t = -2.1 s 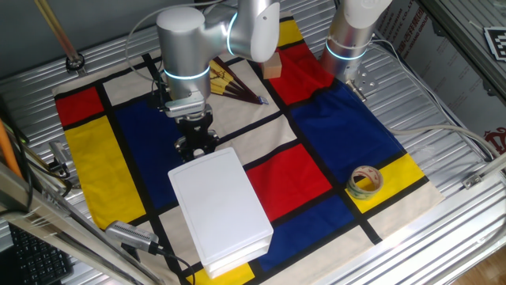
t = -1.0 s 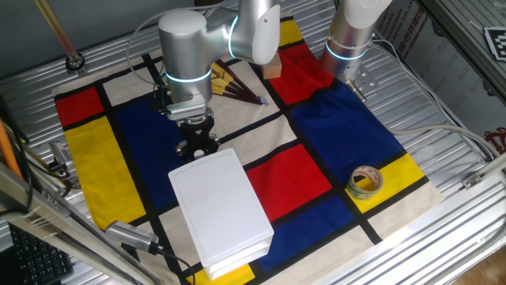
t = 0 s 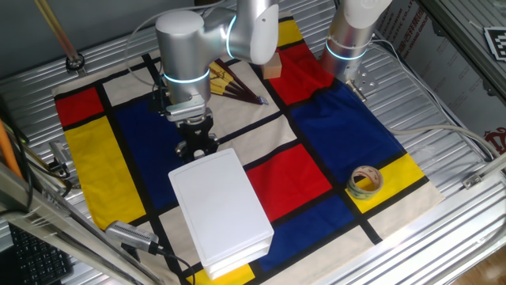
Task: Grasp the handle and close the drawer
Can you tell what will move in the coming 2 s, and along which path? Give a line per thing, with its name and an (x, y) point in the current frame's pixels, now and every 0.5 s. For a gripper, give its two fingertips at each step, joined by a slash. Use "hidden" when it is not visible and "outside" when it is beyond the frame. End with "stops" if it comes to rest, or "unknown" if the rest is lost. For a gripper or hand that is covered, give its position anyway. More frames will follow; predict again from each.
black robot gripper: (195, 163)/(206, 160) (195, 161)/(205, 158) (192, 153)/(203, 150) (188, 140)/(199, 137) (187, 135)/(197, 132)

